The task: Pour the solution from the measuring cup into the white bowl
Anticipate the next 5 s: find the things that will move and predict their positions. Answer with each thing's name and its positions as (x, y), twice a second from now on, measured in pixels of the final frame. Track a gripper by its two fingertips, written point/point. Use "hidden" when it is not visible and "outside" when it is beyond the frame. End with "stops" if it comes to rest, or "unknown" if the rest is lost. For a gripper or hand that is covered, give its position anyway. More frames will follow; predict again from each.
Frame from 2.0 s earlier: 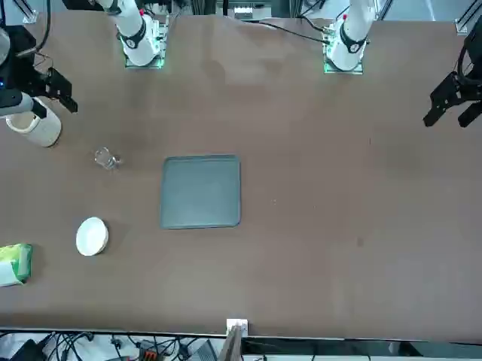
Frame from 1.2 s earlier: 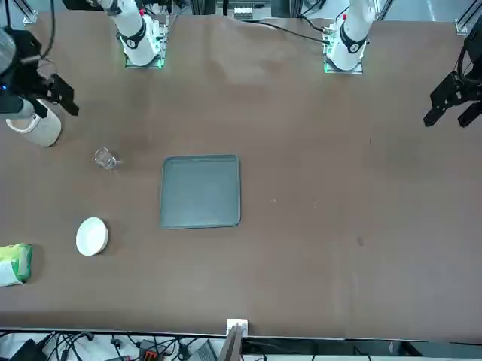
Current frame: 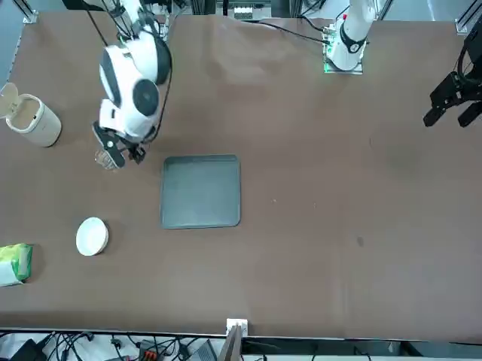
clear measuring cup: (106, 159) (106, 159) (106, 159) (106, 159) (106, 159) (106, 159) (106, 159) (106, 159) (105, 160) (103, 168) (99, 183)
left gripper: (139, 161)/(120, 148) (133, 171)/(122, 150) (122, 173)/(116, 149) (114, 172)/(111, 149) (110, 172)/(110, 149) (106, 171)/(108, 149) (104, 170)/(107, 150) (103, 169)/(107, 151) (103, 169)/(106, 153) (103, 177)/(105, 160) (101, 192)/(101, 174)

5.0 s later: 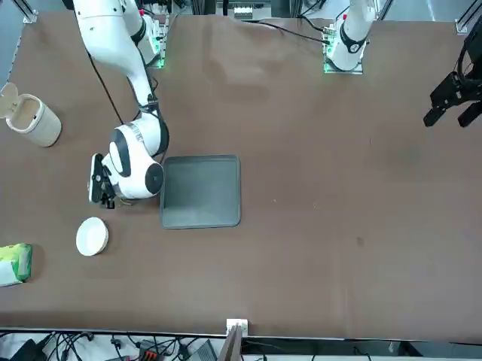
clear measuring cup: (99, 183) hidden hidden hidden hidden (99, 217) (99, 218) (94, 223) (95, 232) (91, 234) (90, 229)
left gripper: (101, 192)/(101, 174) (100, 207)/(98, 190) (99, 220)/(95, 202) (98, 228)/(94, 209) (98, 232)/(95, 212) (99, 237)/(97, 212) (96, 238)/(97, 214) (96, 236)/(91, 215) (97, 244)/(97, 221) (90, 247)/(95, 224) (94, 241)/(96, 218)

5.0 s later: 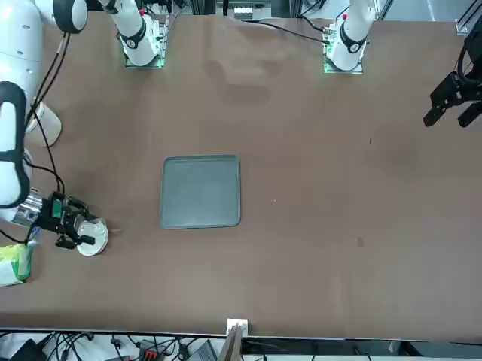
clear measuring cup: (90, 229) (83, 223) (81, 223) (89, 220) (88, 209) hidden hidden hidden (100, 159) stops
left gripper: (94, 241)/(96, 218) (87, 238)/(91, 216) (84, 238)/(90, 215) (93, 233)/(93, 211) (92, 222)/(88, 199) (97, 202)/(95, 181) (103, 183)/(101, 163) (104, 172)/(105, 153) stops

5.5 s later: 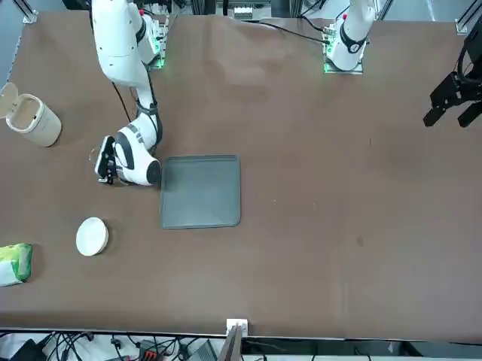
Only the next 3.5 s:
left gripper: (101, 171)/(105, 149) (113, 174)/(116, 150) (118, 181)/(110, 156) (107, 168)/(83, 156) (87, 152)/(53, 145) (80, 136)/(47, 134) (73, 119)/(42, 123) (69, 111)/(39, 117)

